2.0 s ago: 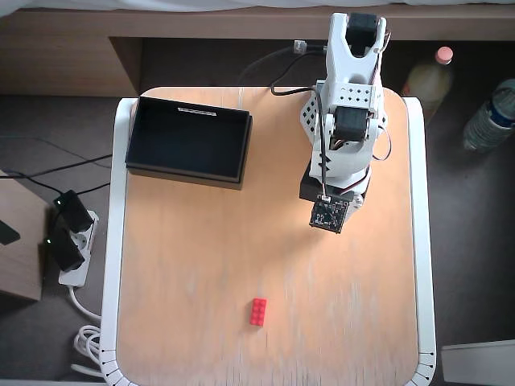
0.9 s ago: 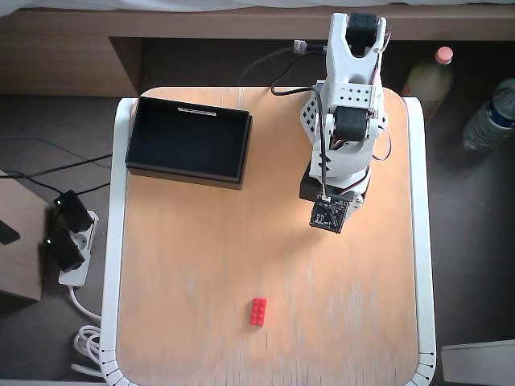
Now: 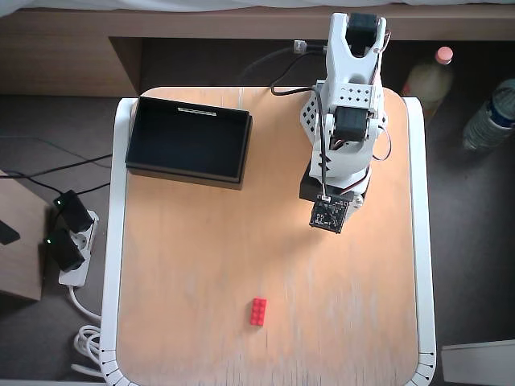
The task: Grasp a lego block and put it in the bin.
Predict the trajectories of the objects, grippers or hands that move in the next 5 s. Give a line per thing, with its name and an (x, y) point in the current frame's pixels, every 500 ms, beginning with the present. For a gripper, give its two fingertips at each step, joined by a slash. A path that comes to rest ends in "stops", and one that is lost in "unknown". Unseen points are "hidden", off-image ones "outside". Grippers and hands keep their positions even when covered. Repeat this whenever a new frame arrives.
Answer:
gripper: (339, 290)/(339, 290) (339, 290)/(339, 290) (338, 290)/(338, 290) (329, 290)/(329, 290) (299, 304)/(299, 304) (243, 327)/(243, 326) (211, 361)/(212, 361) (195, 384)/(195, 384) outside outside outside

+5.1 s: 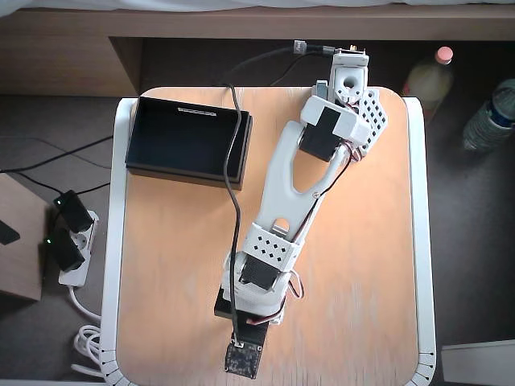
red lego block: hidden hidden hidden (218, 167) (203, 151) (179, 125) (176, 126) (178, 133) (184, 140) (188, 146) hidden
gripper: outside outside (195, 376)/(198, 374) (145, 257)/(148, 257) (82, 130)/(86, 131) (52, 112)/(57, 114) (47, 120)/(52, 121) (64, 131)/(69, 133) (66, 132)/(75, 134) (64, 129)/(74, 132) (122, 167)/(123, 168)

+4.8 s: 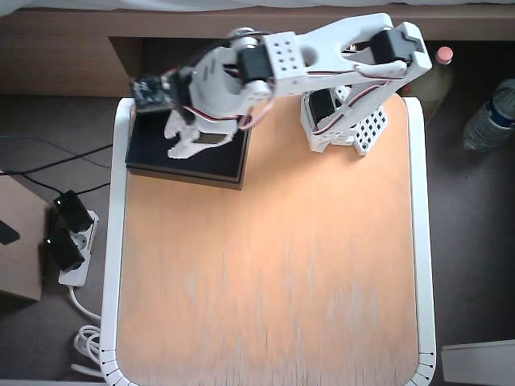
gripper: (87, 145)/(90, 146) (184, 201)/(184, 201) (273, 240)/(272, 240) (332, 260)/(332, 260) (347, 284)/(347, 285) (347, 292)/(347, 292) stops

